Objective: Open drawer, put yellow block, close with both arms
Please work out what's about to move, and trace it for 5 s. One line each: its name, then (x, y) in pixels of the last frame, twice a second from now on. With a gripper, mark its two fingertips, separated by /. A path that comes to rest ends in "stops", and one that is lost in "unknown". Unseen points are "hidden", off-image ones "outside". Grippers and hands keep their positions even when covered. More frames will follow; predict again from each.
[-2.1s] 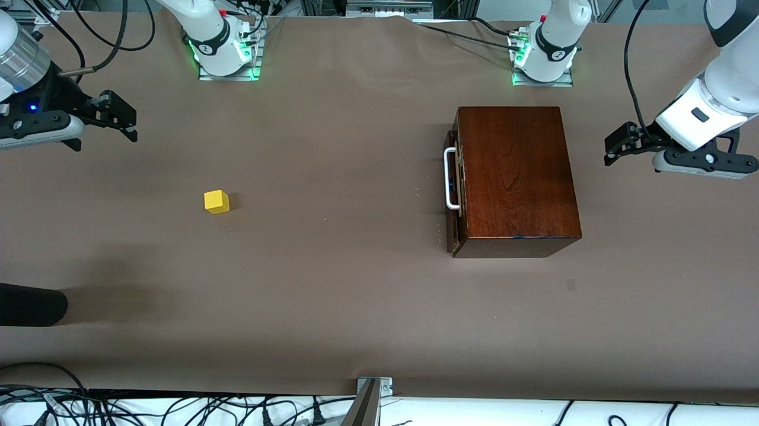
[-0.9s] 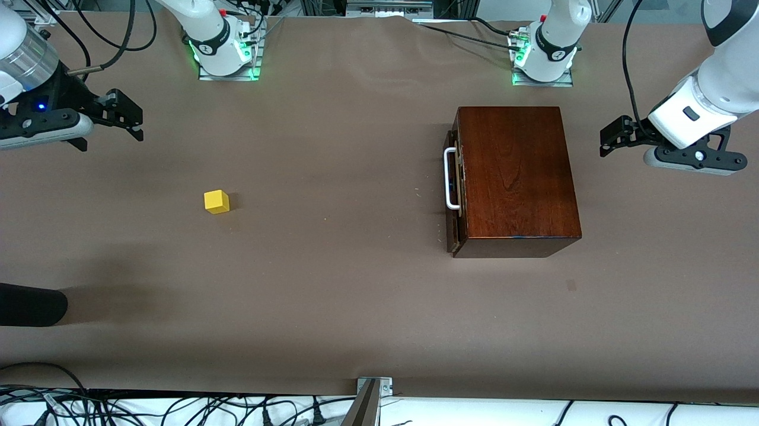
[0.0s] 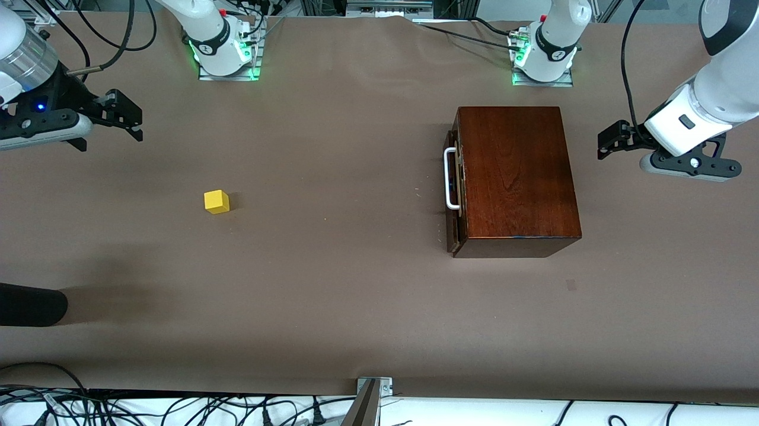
wooden drawer with white handle: (473, 180) (473, 180) (473, 180) (473, 180) (473, 180) (473, 180) (473, 180) (471, 180) (462, 179) (453, 179) (443, 179)
robot's left gripper: (604, 151)/(651, 158) (595, 148)/(642, 155) (591, 147)/(637, 155) (521, 151)/(567, 158) (434, 150)/(474, 152) (412, 167)/(448, 166) (415, 178)/(449, 176) (419, 184)/(452, 182) (416, 188)/(448, 186) (396, 189)/(428, 185) (377, 186)/(410, 183)
robot's right gripper: (87, 147)/(138, 138) (86, 147)/(137, 138) (84, 147)/(136, 139) (84, 148)/(135, 140) (84, 148)/(135, 140) (84, 149)/(135, 140) (84, 149)/(135, 140) (86, 149)/(138, 140) (92, 150)/(143, 141) (98, 157)/(148, 148) (125, 186)/(169, 177)

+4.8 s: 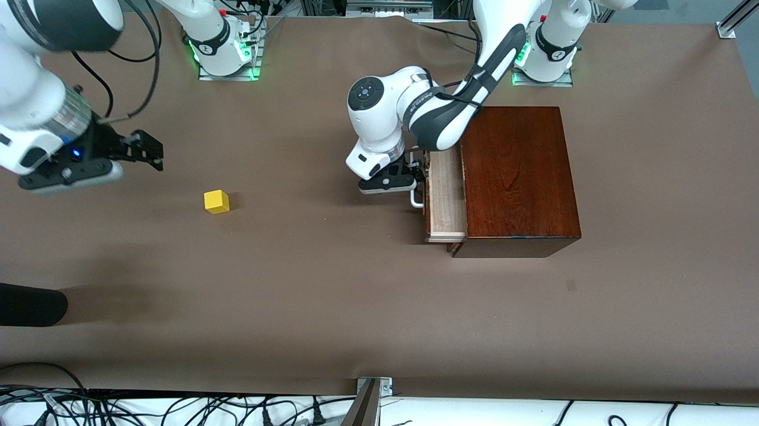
yellow block: (217, 201) (217, 201) (217, 201) (217, 201) (217, 201) (216, 204) (241, 210) (313, 199) (409, 157) (440, 141) (437, 152)
robot's left gripper: (380, 186)/(413, 183) (375, 185)/(407, 183) (375, 184)/(407, 181) (374, 173)/(407, 169) (399, 173)/(438, 171) (493, 183)/(541, 186) (569, 189)/(618, 196) (620, 180)/(669, 185) (629, 173)/(676, 175) stops
robot's right gripper: (112, 176)/(159, 167) (145, 199)/(185, 191) (171, 213)/(207, 204) (194, 214)/(226, 206) (197, 208)/(227, 201) (204, 203)/(222, 199) (217, 219)/(235, 212) (301, 210)/(318, 195) (404, 162)/(411, 145) (435, 150)/(440, 133) (435, 163)/(437, 146)

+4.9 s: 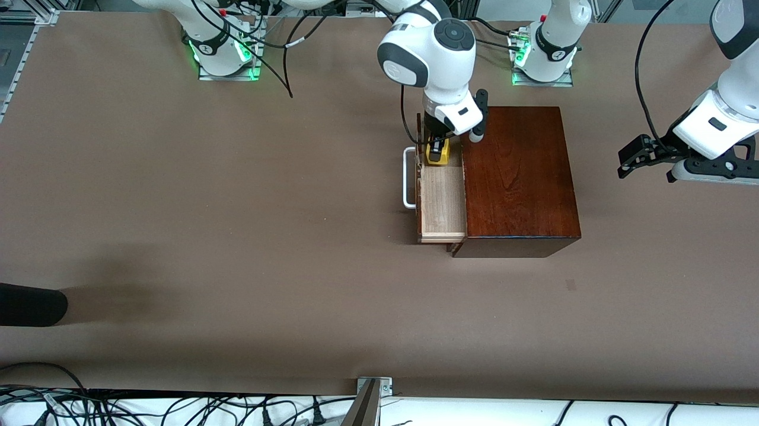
yellow block: (438, 151) (436, 156) (435, 160) (435, 160) (435, 160) (435, 160) (435, 160) (435, 160) (451, 161) hidden hidden
wooden drawer with white handle: (439, 179) (439, 179) (439, 179) (439, 179) (439, 179) (439, 179) (439, 179) (439, 179) (454, 180) (472, 180) (473, 180)
robot's left gripper: (624, 172)/(672, 175) (624, 171)/(672, 175) (624, 171)/(672, 175) (616, 160)/(663, 165) (592, 131)/(632, 152) (510, 97)/(529, 133) (426, 114)/(433, 151) (393, 145)/(389, 177) (420, 150)/(417, 182) (446, 152)/(446, 185) (461, 154)/(469, 190)
robot's right gripper: (434, 160)/(437, 143) (434, 168)/(434, 152) (433, 168)/(433, 151) (436, 173)/(440, 145) (355, 223)/(380, 188) (225, 222)/(264, 188) (126, 153)/(173, 130) (99, 150)/(146, 134) (90, 154)/(139, 139) (73, 155)/(125, 141) (88, 157)/(138, 141)

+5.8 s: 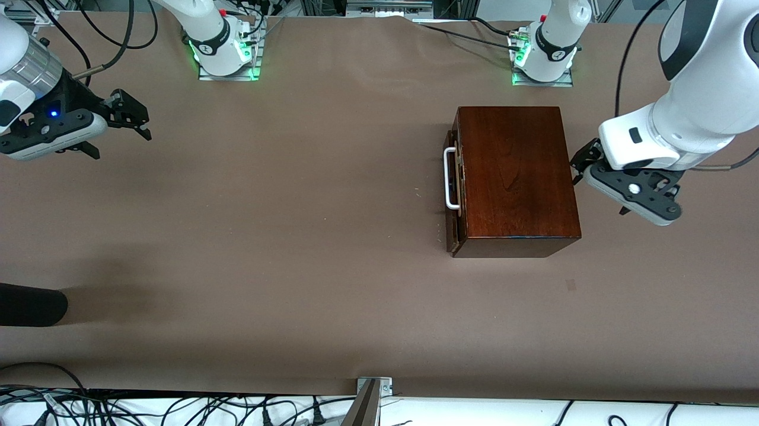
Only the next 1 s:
robot's left gripper: (582, 180)/(628, 207) (608, 166)/(657, 173) (616, 147)/(663, 151)

